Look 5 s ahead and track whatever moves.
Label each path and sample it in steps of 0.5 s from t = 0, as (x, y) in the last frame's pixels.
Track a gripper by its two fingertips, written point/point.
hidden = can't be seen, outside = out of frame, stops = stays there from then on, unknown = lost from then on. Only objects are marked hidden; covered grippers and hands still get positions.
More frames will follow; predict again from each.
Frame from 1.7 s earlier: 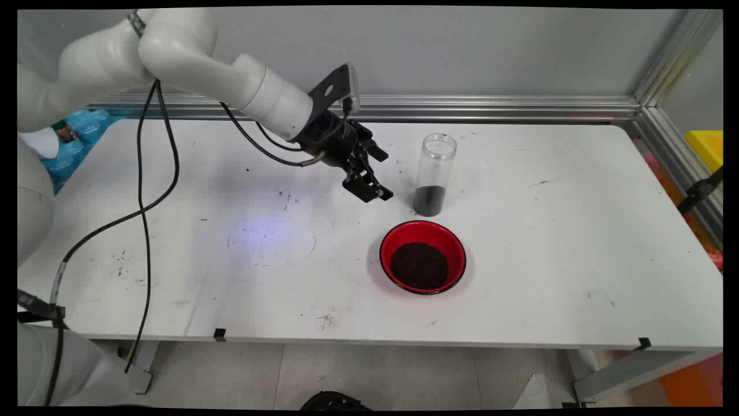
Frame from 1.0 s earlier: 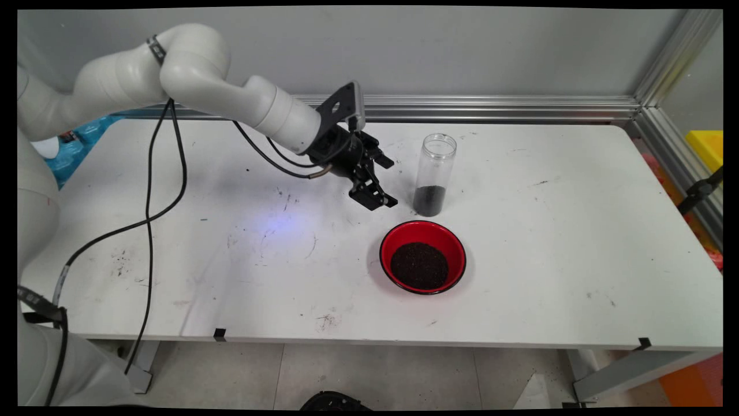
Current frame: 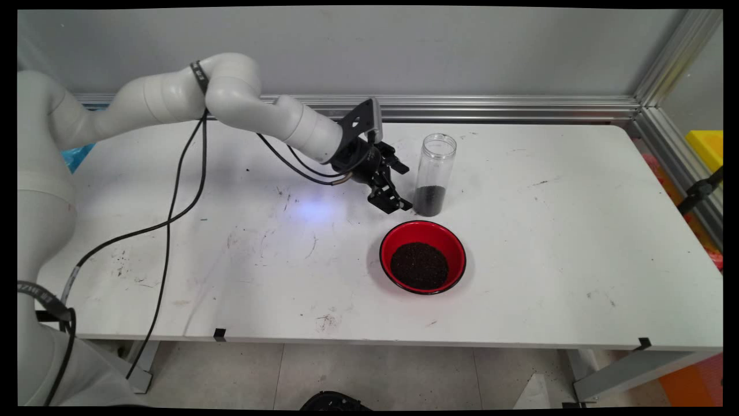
clear plastic jar: (433, 176) (433, 176) (433, 176) (435, 176) (435, 168) (435, 156) (437, 149) (439, 147) (442, 147) stops
black robot gripper: (411, 207)/(408, 170) (417, 209)/(415, 174) (424, 211)/(422, 179) (433, 209)/(430, 188) (433, 202)/(430, 180) (432, 191)/(430, 168) (433, 184)/(432, 160) (434, 183)/(434, 158) (436, 184)/(436, 158) (437, 184)/(439, 155) (440, 180)/(443, 147)

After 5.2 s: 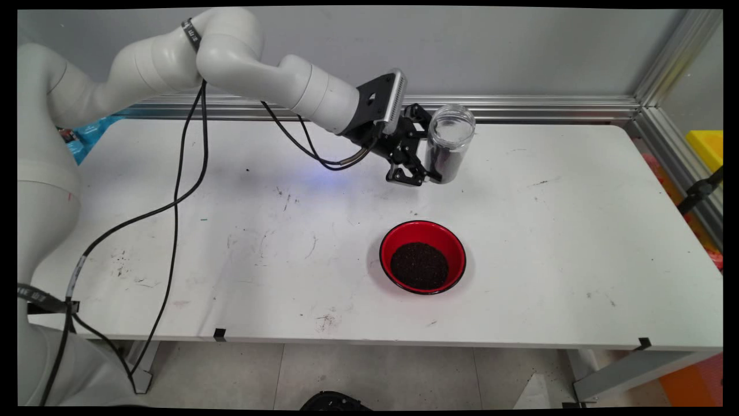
clear plastic jar: (449, 144) (451, 142) (448, 148) (444, 152) (440, 154) (437, 154) (438, 151) (442, 146) (448, 145) (448, 156) (444, 173)
black robot gripper: (441, 178)/(445, 143) (442, 170)/(447, 129) (438, 164)/(448, 127) (435, 161)/(449, 128) (432, 161)/(447, 128) (429, 157)/(446, 126) (432, 153)/(450, 122) (441, 142)/(459, 118) (452, 131)/(469, 114) (459, 138)/(472, 125) (461, 151)/(469, 141)

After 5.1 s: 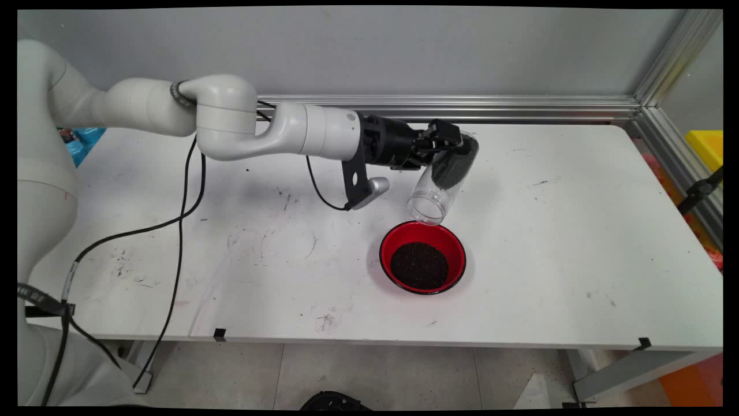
clear plastic jar: (443, 178) (443, 184) (451, 180) (459, 179) (462, 178) (463, 182) (462, 193) stops
black robot gripper: (462, 155)/(469, 146) (469, 157)/(475, 150) (479, 155)/(485, 149) (487, 153)/(492, 149) (491, 154)/(496, 150) (491, 159)/(497, 155) (489, 168)/(495, 168) stops

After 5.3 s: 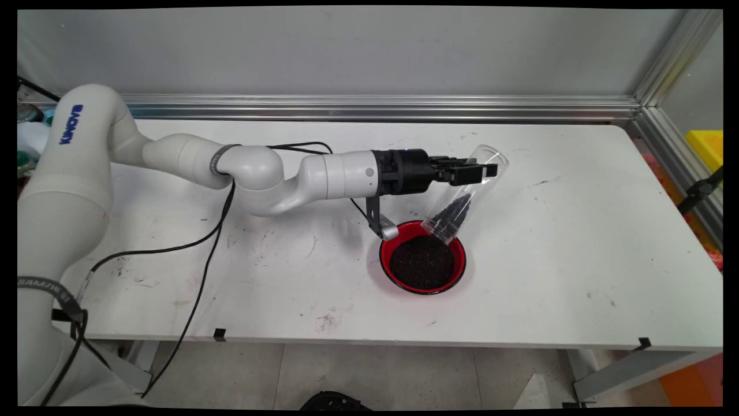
clear plastic jar: (466, 194) (464, 194) (465, 194) (467, 195) (469, 195) (469, 196) (465, 192) (462, 186) (457, 178) (448, 170) (438, 164)
black robot gripper: (488, 165)/(498, 170) (486, 165)/(495, 170) (488, 165)/(498, 170) (491, 166)/(501, 172) (494, 168)/(503, 173) (495, 168)/(503, 172) (493, 165)/(500, 166) (491, 160)/(497, 155) (481, 154)/(491, 143) (460, 155)/(476, 137) (434, 168)/(455, 138)

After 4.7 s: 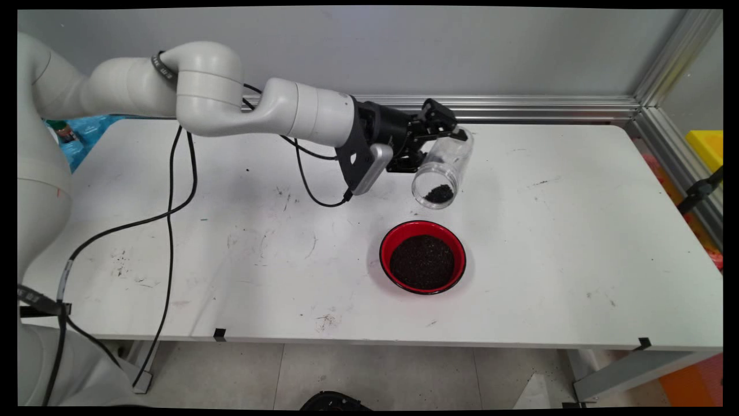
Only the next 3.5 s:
clear plastic jar: (443, 168) (438, 157) (438, 146) (435, 141) (432, 136) (432, 150) (427, 161) (423, 166)
black robot gripper: (448, 159)/(466, 136) (431, 169)/(448, 135) (426, 172)/(436, 135) (425, 174)/(428, 141) (425, 177)/(420, 147) (428, 189)/(421, 161) (425, 198)/(420, 171) (423, 202)/(418, 177)

